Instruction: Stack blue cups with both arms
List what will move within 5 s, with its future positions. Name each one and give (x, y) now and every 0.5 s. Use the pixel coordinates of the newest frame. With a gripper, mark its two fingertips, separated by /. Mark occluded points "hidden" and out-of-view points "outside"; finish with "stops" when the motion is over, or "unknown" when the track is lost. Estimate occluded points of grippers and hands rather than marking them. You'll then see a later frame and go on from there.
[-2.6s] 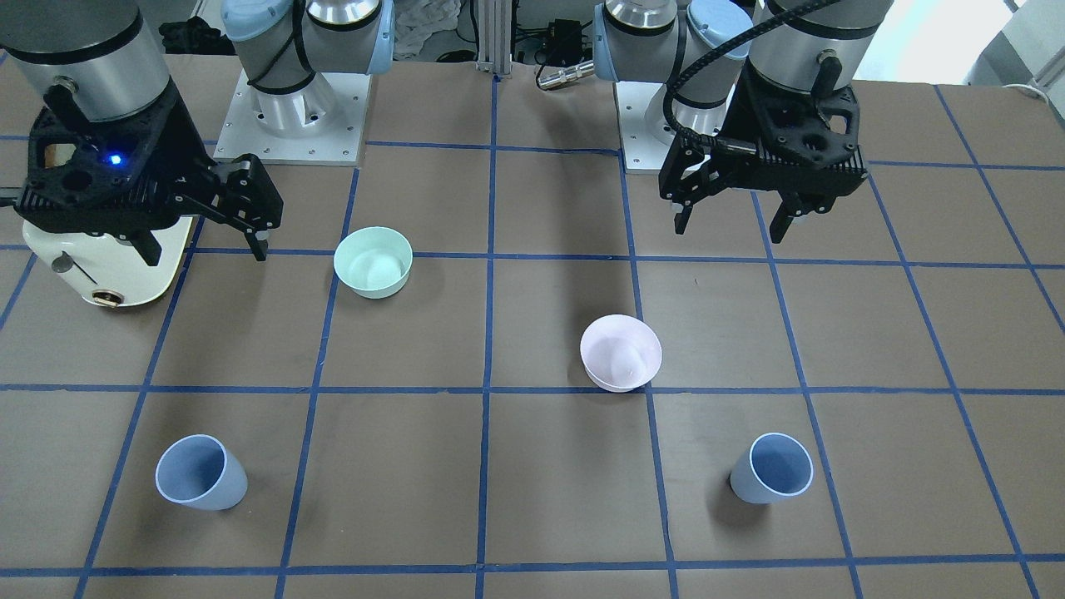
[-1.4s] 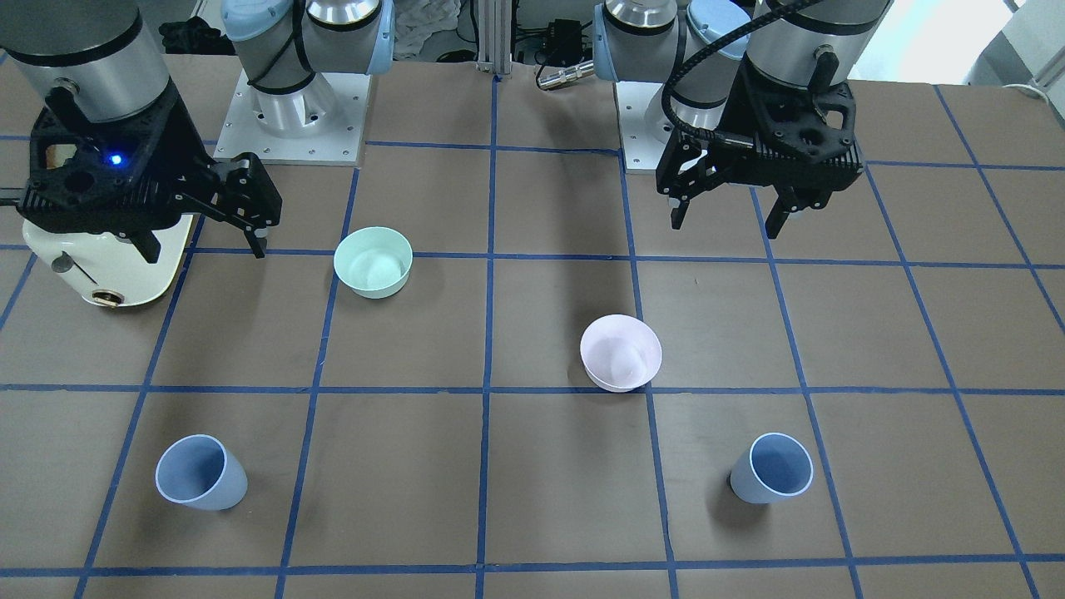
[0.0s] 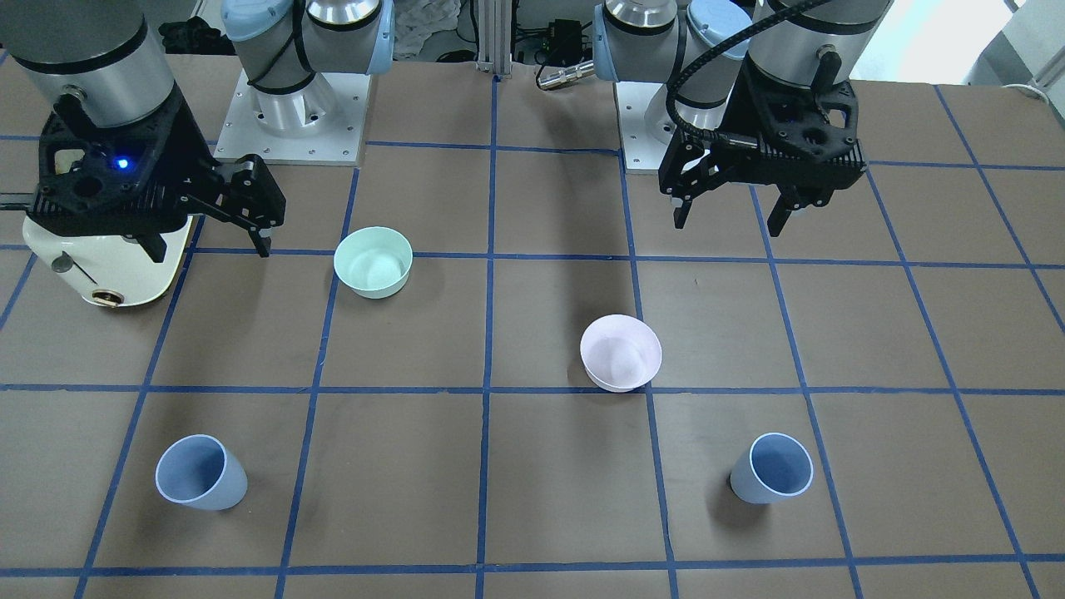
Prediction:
blue cup: (772, 469) (772, 469) (772, 469) (772, 469) (772, 469) (758, 469) (736, 468) (714, 468) (614, 435) (502, 398) (481, 391)
robot's left gripper: (766, 232)/(681, 224) (766, 232)/(680, 224) (769, 238)/(683, 230) (779, 346)/(699, 333) (780, 448)/(710, 437) (758, 462)/(704, 454) (750, 457)/(746, 457) (709, 455)/(706, 454) (552, 429)/(549, 429) (470, 385)/(467, 384) (457, 372)/(450, 370)
robot's right gripper: (265, 252)/(169, 257) (263, 253)/(166, 257) (262, 253)/(165, 257) (263, 253)/(166, 257) (263, 254)/(167, 259) (260, 263)/(166, 267) (206, 301)/(118, 300) (173, 374)/(86, 373) (161, 473)/(78, 473) (179, 487)/(103, 487) (194, 477)/(124, 478)

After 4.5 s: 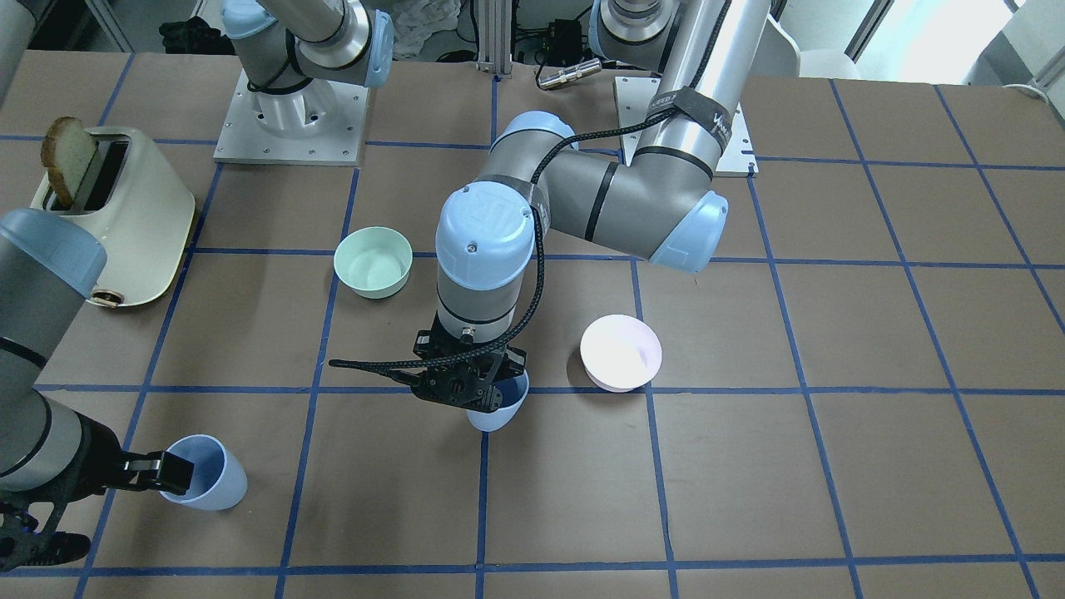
blue cup: (496, 396) (480, 391) (466, 386) stops
blue cup: (201, 473) (201, 473) (203, 472) (217, 470) (241, 463) (316, 431) (391, 400) (456, 371) (457, 362) stops
robot's left gripper: (469, 384)/(466, 383) (457, 372)/(450, 370) (481, 382)/(432, 372) (531, 349)/(454, 338) (607, 237)/(522, 225) (684, 223)/(604, 217) (775, 231)/(689, 221) (784, 225)/(698, 216) stops
robot's right gripper: (180, 486)/(105, 486) (194, 478)/(125, 478) (187, 475)/(154, 475) (172, 474)/(168, 474) (210, 462)/(206, 462) (346, 410)/(342, 410) (417, 373)/(413, 373) (424, 364)/(421, 364) (424, 355)/(421, 355) stops

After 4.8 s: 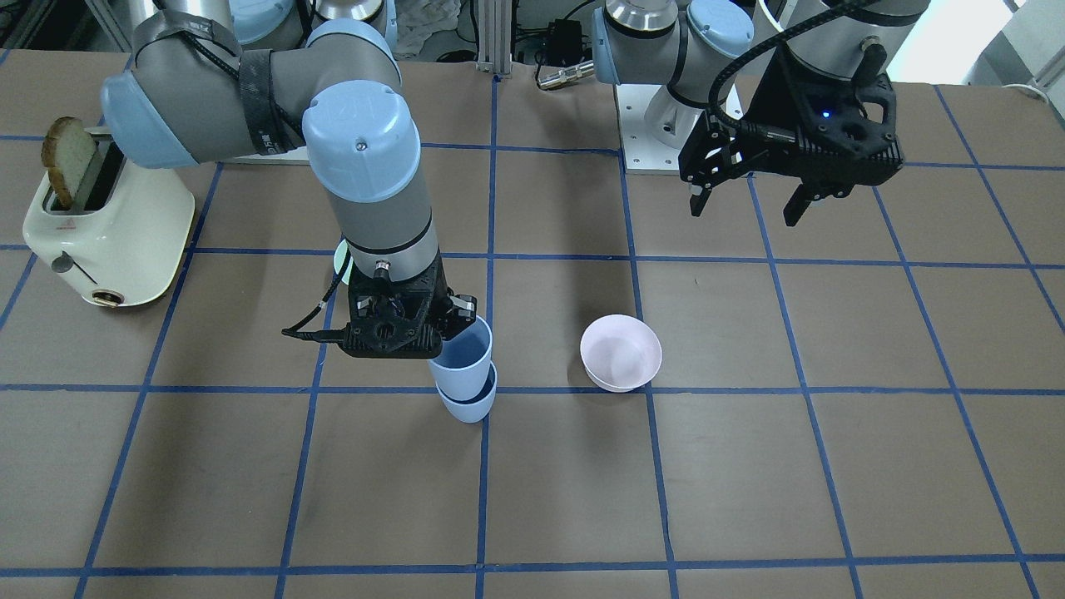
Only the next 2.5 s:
robot's right gripper: (429, 348)/(426, 348) (435, 350)/(423, 350) (435, 356)/(383, 356) (306, 339)/(219, 343) (261, 272)/(167, 276) (273, 253)/(181, 261)

